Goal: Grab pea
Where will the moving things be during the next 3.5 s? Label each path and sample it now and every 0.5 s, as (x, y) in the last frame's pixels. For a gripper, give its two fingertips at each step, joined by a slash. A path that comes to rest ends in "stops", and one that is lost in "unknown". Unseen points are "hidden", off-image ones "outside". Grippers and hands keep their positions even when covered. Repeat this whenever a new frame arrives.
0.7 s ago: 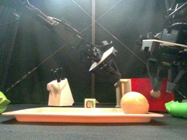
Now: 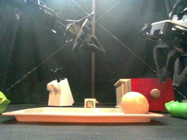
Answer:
left gripper: (104, 54)/(105, 52) (82, 48)/(84, 47) (75, 45)/(76, 43) (72, 42)/(73, 41) (68, 40)/(69, 39) stops
right gripper: (163, 83)/(177, 85) (176, 83)/(184, 83) (178, 91)/(185, 89) (177, 100)/(184, 97) (176, 110)/(184, 105) (175, 115)/(182, 110) (175, 116)/(180, 112) (175, 116)/(179, 113)

